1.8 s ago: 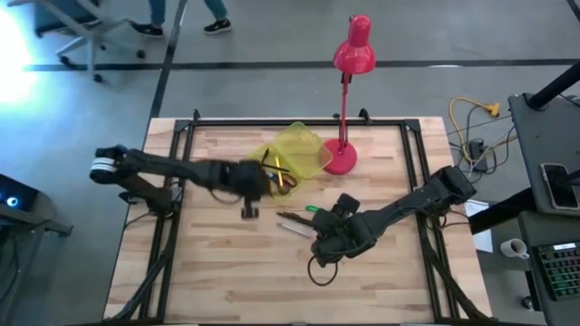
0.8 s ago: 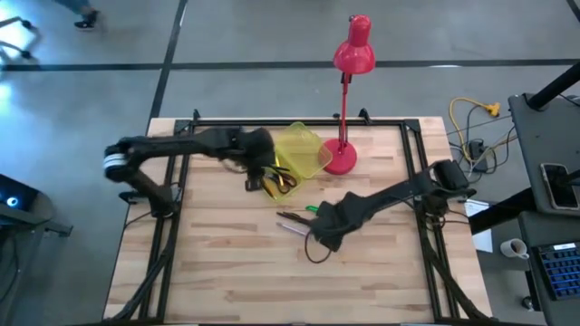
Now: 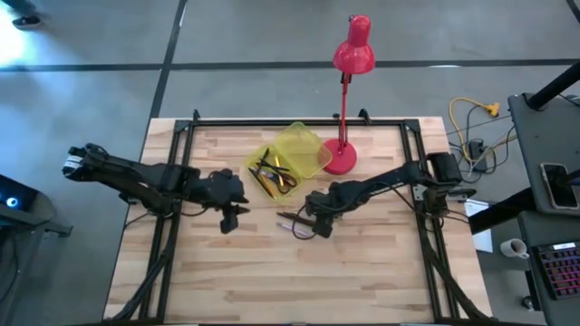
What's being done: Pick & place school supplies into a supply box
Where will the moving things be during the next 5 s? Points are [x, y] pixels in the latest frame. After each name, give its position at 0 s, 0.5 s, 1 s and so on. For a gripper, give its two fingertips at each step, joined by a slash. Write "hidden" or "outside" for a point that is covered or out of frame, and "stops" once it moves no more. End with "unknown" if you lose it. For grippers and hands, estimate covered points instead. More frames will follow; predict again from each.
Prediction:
green pen: hidden hidden [277, 168] [264, 184] stops
lavender pen: [295, 230] [295, 230] [295, 230] [295, 230] [295, 230] [295, 230] [292, 232] hidden hidden hidden [273, 173]
robot's left gripper: [249, 203]/[250, 210] [249, 202]/[251, 209] [247, 211]/[248, 218] [247, 222]/[248, 229] [280, 240]/[279, 248] [295, 233]/[292, 240] [287, 228]/[285, 233] [274, 224]/[274, 224] [266, 164]/[265, 167] [260, 169]/[262, 180] [250, 219]/[253, 229]
robot's right gripper: [324, 216]/[327, 211] [306, 206]/[307, 206] [278, 164]/[280, 164] [286, 180]/[292, 173] [323, 202]/[328, 192] [345, 218]/[354, 208] [349, 225]/[357, 215] [351, 222]/[359, 213] [332, 233]/[340, 222] [318, 234]/[322, 224] [304, 227]/[308, 219]

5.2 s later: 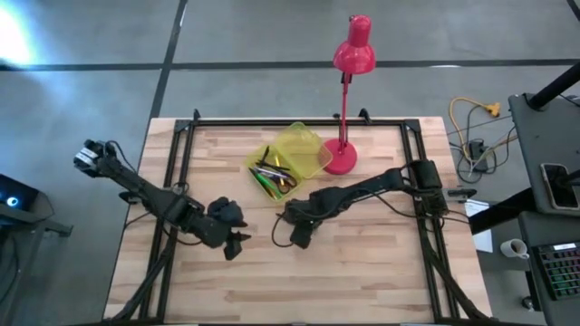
dark brown pen: hidden hidden hidden hidden hidden hidden [303, 217] [290, 181] [271, 178] stops
black pen: [295, 219] [290, 229] [288, 232] [289, 235] stops
robot's left gripper: [248, 226]/[251, 235] [250, 226]/[253, 236] [250, 226]/[253, 236] [250, 226]/[253, 236] [249, 226]/[252, 236] [250, 226]/[253, 236] [250, 226]/[253, 236] [250, 226]/[253, 236] [253, 228]/[256, 238] [273, 250]/[270, 261] [290, 241]/[285, 251]
robot's right gripper: [299, 231]/[303, 224] [293, 234]/[297, 228] [296, 238]/[300, 233] [297, 251]/[300, 245] [297, 240]/[301, 233] [305, 236]/[309, 230] [312, 229]/[312, 229] [282, 181]/[282, 180] [278, 174]/[283, 169] [325, 203]/[331, 193] [346, 224]/[355, 216]

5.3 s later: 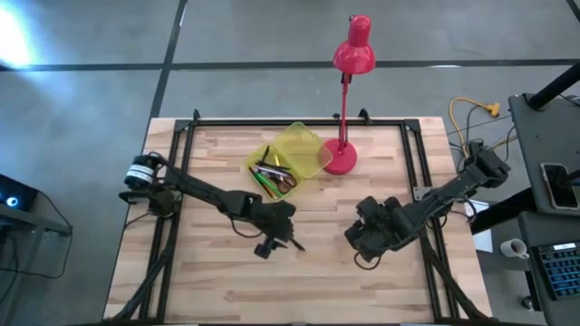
black pen: [289, 237] [289, 237] [276, 221] [270, 195] [267, 180] stops
robot's left gripper: [292, 237]/[287, 247] [291, 234]/[287, 241] [273, 227]/[273, 227] [272, 171]/[272, 172] [269, 162]/[266, 169] [271, 167]/[273, 176] [262, 165]/[264, 172] [267, 153]/[269, 159] [282, 160]/[284, 166] [254, 166]/[255, 172] [256, 171]/[256, 171]
robot's right gripper: [356, 222]/[366, 215] [368, 215]/[377, 209] [370, 206]/[380, 200] [362, 196]/[372, 191] [353, 199]/[362, 194] [338, 190]/[342, 182] [330, 178]/[335, 171] [335, 185]/[342, 180] [335, 180]/[343, 176] [337, 172]/[345, 168] [337, 175]/[346, 171]

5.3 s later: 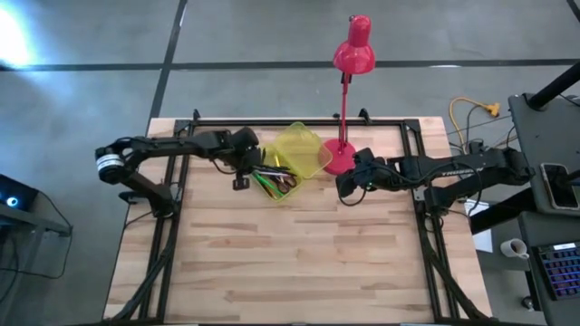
translucent yellow supply box: [288, 161] [288, 161] [288, 161] [288, 161] [288, 162] [288, 169] [289, 177] [294, 191] stops
green pen: [264, 184] [264, 184] [266, 184] [266, 184] [266, 184] hidden hidden hidden [274, 216] stops
lavender pen: [273, 173] [270, 176] [269, 184] [269, 184] [269, 184] hidden hidden hidden [276, 212] stops
dark brown pen: [270, 179] [270, 179] [270, 179] [270, 179] [270, 179] hidden hidden hidden [277, 209] stops
black pen: [267, 181] [267, 181] [267, 181] [267, 181] [267, 181] hidden hidden hidden [274, 211] stops
orange and black pen: [262, 183] [262, 183] [262, 183] [262, 183] [262, 183] hidden hidden hidden [269, 216] stops
scissors: [278, 177] [278, 177] [278, 177] [278, 177] [279, 178] [280, 184] [283, 193] [285, 206] stops
yellow pencil: [279, 171] [280, 171] [281, 170] [281, 170] [281, 171] [280, 177] [281, 184] [285, 195] stops
black pen: [261, 165] hidden hidden hidden hidden hidden [267, 176] [271, 186] stops
black pen: [273, 167] [273, 166] [274, 166] [274, 166] [274, 166] hidden hidden [278, 190] stops
robot's left gripper: [253, 171]/[253, 171] [262, 167]/[262, 167] [262, 161]/[262, 161] [268, 160]/[268, 160] [275, 171]/[275, 171] [279, 192]/[279, 192] [289, 214]/[289, 214] [285, 218]/[285, 218] [280, 205]/[280, 205] [277, 204]/[277, 204] [271, 208]/[271, 208]
robot's right gripper: [338, 176]/[347, 172] [338, 176]/[347, 172] [338, 176]/[347, 172] [339, 176]/[348, 172] [318, 173]/[327, 172] [329, 171]/[339, 171] [331, 180]/[340, 178] [351, 196]/[361, 195] [343, 219]/[353, 218] [333, 208]/[338, 213] [328, 199]/[332, 205]

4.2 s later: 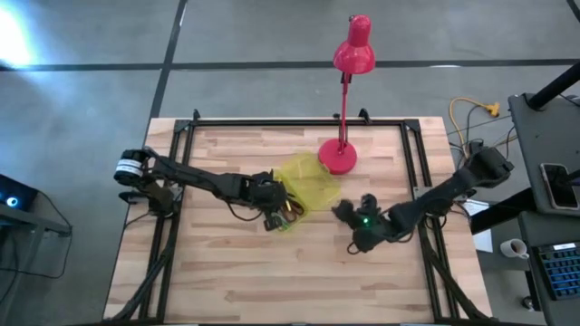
translucent yellow supply box: [295, 191] [295, 191] [295, 191] [294, 189] [292, 189] [290, 200] [285, 204] [291, 207] stops
green pen: [274, 216] [274, 216] [274, 216] [274, 215] [276, 217] [287, 232] [285, 236] [295, 239] stops
lavender pen: [276, 212] [276, 212] [276, 212] [276, 211] [278, 214] [287, 227] [286, 230] [292, 233] stops
dark brown pen: [277, 209] [277, 209] [277, 209] [277, 209] [278, 211] [285, 224] [283, 228] [289, 231] stops
black pen: [274, 211] [274, 211] [274, 211] [274, 210] [275, 213] [280, 228] [278, 232] [285, 235] stops
orange and black pen: [269, 216] [269, 216] [269, 216] [270, 216] [272, 219] [282, 235] [278, 237] [285, 240] stops
scissors: [285, 206] [285, 206] [285, 206] [285, 204] [286, 206] [293, 217] [290, 220] [298, 225] stops
yellow pencil: [285, 195] [285, 195] [285, 195] [284, 194] [284, 197] [289, 212] [285, 216] [290, 222] stops
black pen: [271, 186] [271, 186] [271, 186] [270, 186] hidden [280, 223] [274, 220] [283, 221] stops
black pen: [278, 190] [278, 190] [278, 190] [278, 190] [276, 192] [285, 210] [285, 217] [287, 220] stops
robot's left gripper: [280, 204]/[280, 204] [273, 206]/[273, 206] [271, 208]/[271, 208] [271, 208]/[271, 208] [273, 207]/[273, 207] [280, 205]/[280, 205] [285, 194]/[285, 194] [283, 198]/[283, 198] [268, 211]/[268, 211] [267, 220]/[267, 220] [280, 225]/[280, 225]
robot's right gripper: [332, 211]/[338, 215] [328, 205]/[333, 211] [329, 193]/[333, 200] [327, 185]/[332, 191] [325, 189]/[327, 190] [320, 185]/[321, 185] [315, 182]/[315, 182] [321, 184]/[321, 184] stops

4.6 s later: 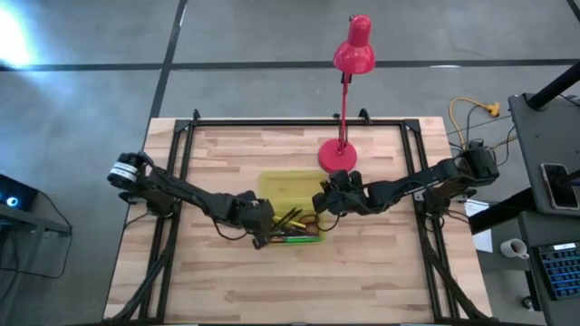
translucent yellow supply box: [292, 207] [292, 207] [292, 207] [293, 208] [293, 208] [293, 210] [292, 216] [291, 222] [293, 226] [297, 229] [297, 230]
green pen: [297, 240] [299, 240] [300, 241] [302, 241] [302, 242] [301, 243] [300, 244] [299, 246] [299, 247] [303, 250] [304, 251]
lavender pen: [294, 234] [294, 234] [294, 234] [294, 235] [294, 236] [293, 237] [292, 238] [291, 239] [293, 242] [297, 245] [298, 245]
dark brown pen: [290, 232] [291, 232] [291, 232] [292, 233] [292, 234] [293, 235] [291, 236] [290, 237] [292, 239] [296, 241] [297, 242]
black pen: [286, 235] [287, 236] [288, 236] [289, 237] [290, 237] [290, 238] [289, 239] [288, 240] [289, 243] [294, 247] [295, 248]
orange and black pen: [286, 241] [286, 241] [286, 241] [286, 241] hidden hidden hidden hidden hidden [295, 254] [295, 254]
black pen: [281, 221] [285, 220] [289, 220] [292, 219] [293, 219] [294, 219] [293, 220] [291, 221] [293, 223] stops
black pen: [287, 221] [289, 222] [291, 224] [292, 225] [292, 226] [293, 227] [292, 228] [291, 229] [293, 230] stops
robot's left gripper: [266, 221]/[266, 221] [284, 227]/[284, 227] [285, 221]/[285, 221] [282, 220]/[282, 220] [292, 220]/[292, 220] [288, 229]/[288, 229] [288, 226]/[288, 226] [292, 229]/[292, 229] [293, 236]/[293, 236] [293, 247]/[293, 247] [290, 262]/[290, 262]
robot's right gripper: [321, 183]/[322, 182] [321, 183]/[322, 183] [322, 184]/[323, 184] [323, 185]/[324, 184] [324, 185]/[324, 184] [323, 186]/[323, 186] [321, 201]/[322, 200] stops

